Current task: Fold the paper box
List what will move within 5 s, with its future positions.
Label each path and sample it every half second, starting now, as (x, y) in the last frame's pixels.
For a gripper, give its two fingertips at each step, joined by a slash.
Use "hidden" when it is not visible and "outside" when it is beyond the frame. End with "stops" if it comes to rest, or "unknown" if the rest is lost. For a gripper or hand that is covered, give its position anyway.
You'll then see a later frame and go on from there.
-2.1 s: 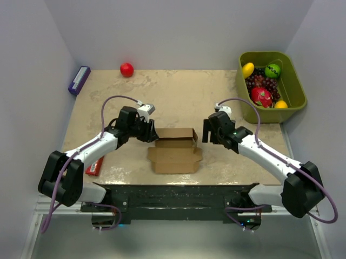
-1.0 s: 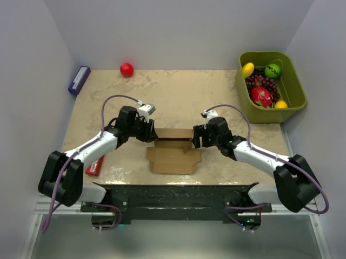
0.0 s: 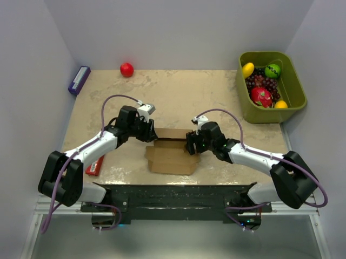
robot's left gripper: (153, 135)/(157, 137) (153, 135)/(157, 137) (153, 136)/(157, 137) (153, 136)/(157, 138) (154, 138)/(158, 139) (151, 134)/(160, 139) (166, 130)/(173, 141) (168, 125)/(175, 138) (166, 125)/(172, 139) (166, 128)/(169, 135) (168, 129)/(169, 133)
robot's right gripper: (186, 147)/(198, 142) (189, 142)/(198, 139) (187, 141)/(194, 138) (187, 140)/(194, 138) (188, 137)/(192, 136) (188, 137)/(193, 136) (188, 139)/(192, 138) (187, 140)/(191, 139) (187, 141)/(191, 140) (186, 141)/(191, 140) (188, 135)/(195, 134)

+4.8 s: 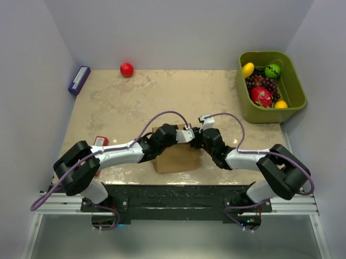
brown cardboard box: (175, 148) (176, 148) (177, 148) (178, 149) (181, 149) (182, 150) (182, 150) (182, 150) (184, 151) (186, 151) (188, 152)
robot's left gripper: (167, 129)/(169, 133) (168, 129)/(169, 132) (168, 129)/(170, 133) (171, 131)/(172, 134) (173, 132)/(174, 134) (174, 133)/(175, 135) (174, 133)/(175, 136) (173, 133)/(174, 136) (172, 138)/(172, 138) (171, 139)/(171, 139) (166, 136)/(166, 136)
robot's right gripper: (188, 136)/(194, 135) (186, 136)/(193, 134) (186, 134)/(192, 133) (190, 132)/(192, 132) (193, 133)/(194, 132) (195, 134)/(197, 134) (196, 134)/(198, 134) (196, 134)/(197, 134) (198, 135)/(207, 137) (203, 138)/(217, 141) (206, 135)/(223, 139)

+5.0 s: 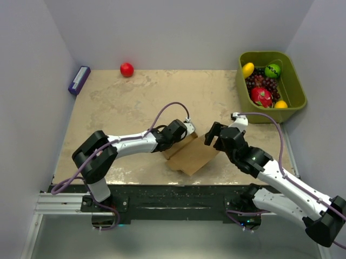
brown cardboard box: (188, 152) (185, 148) (186, 145) (191, 137) (193, 132) (184, 141) (179, 156) (183, 155) (181, 157) (181, 153) (183, 143)
robot's left gripper: (166, 136)/(166, 136) (162, 134)/(162, 134) (162, 132)/(163, 133) (164, 123)/(175, 134) (161, 96)/(172, 111) (173, 104)/(176, 123) (176, 117)/(175, 131) (175, 125)/(175, 128) (176, 132)/(176, 132) (173, 129)/(173, 129) (172, 124)/(172, 124)
robot's right gripper: (206, 135)/(223, 139) (200, 149)/(215, 154) (197, 151)/(200, 153) (202, 150)/(202, 150) (203, 130)/(203, 130) (197, 148)/(197, 148) (196, 155)/(196, 154) (196, 155)/(196, 155) (198, 155)/(198, 155) (193, 150)/(207, 141) (202, 151)/(218, 148)

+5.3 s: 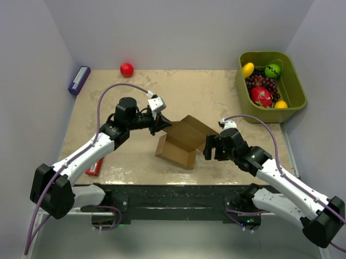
brown cardboard box: (185, 141) (185, 140) (185, 140) (185, 139) (185, 138) (188, 131) (189, 126) (187, 132) (187, 134) (186, 137) (189, 141)
robot's left gripper: (172, 123)/(172, 123) (171, 123)/(171, 123) (171, 123)/(171, 123) (171, 122)/(171, 122) (172, 121)/(172, 121) (174, 114)/(174, 114) (173, 112)/(173, 112) (169, 122)/(169, 122) (170, 127)/(170, 127) (169, 129)/(169, 129) (171, 134)/(171, 134)
robot's right gripper: (204, 152)/(221, 151) (206, 148)/(219, 150) (204, 140)/(215, 141) (204, 142)/(210, 142) (205, 142)/(206, 142) (211, 131)/(211, 131) (211, 124)/(211, 124) (206, 129)/(207, 129) (207, 133)/(207, 133) (205, 136)/(206, 136) (206, 141)/(207, 142)

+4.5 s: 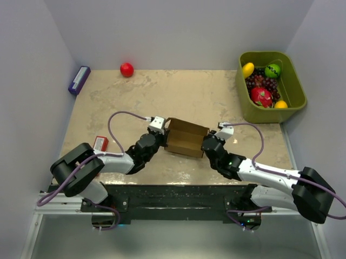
brown cardboard box: (186, 138) (189, 142) (190, 140) (186, 146) (185, 147) (184, 149) (183, 150) (183, 150) (183, 151) (184, 152) (184, 154)
robot's left gripper: (169, 129)/(169, 129) (171, 135)/(171, 135) (172, 135)/(172, 135) (170, 138)/(170, 138) (169, 139)/(169, 139) (166, 143)/(168, 144) (157, 144)/(167, 148) (150, 147)/(161, 152) (162, 131)/(173, 136) (168, 145)/(177, 150) (167, 144)/(175, 148)
robot's right gripper: (205, 137)/(206, 137) (207, 143)/(207, 143) (206, 141)/(206, 141) (200, 147)/(214, 150) (203, 142)/(217, 144) (186, 136)/(198, 137) (183, 142)/(193, 144) (182, 142)/(193, 144) (182, 142)/(193, 144) (183, 147)/(194, 149) (185, 146)/(196, 148)

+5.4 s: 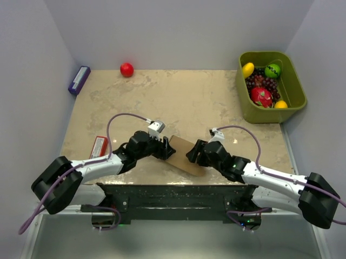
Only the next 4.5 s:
brown cardboard box: (184, 155) (183, 156) (182, 156) (180, 156) (180, 156) (181, 156) (182, 155) (181, 154) (176, 152) (172, 152)
robot's left gripper: (166, 145)/(175, 150) (165, 140)/(175, 146) (153, 134)/(166, 137) (151, 135)/(163, 138) (152, 140)/(164, 142) (156, 147)/(166, 148) (165, 149)/(170, 149) (167, 144)/(172, 144) (158, 146)/(163, 145) (155, 147)/(159, 145)
robot's right gripper: (187, 155)/(197, 157) (188, 153)/(201, 156) (198, 159)/(213, 164) (194, 160)/(200, 164) (197, 161)/(198, 162) (199, 162)/(200, 162) (200, 162)/(200, 162) (197, 147)/(211, 150) (166, 159)/(183, 148) (157, 168)/(172, 154)

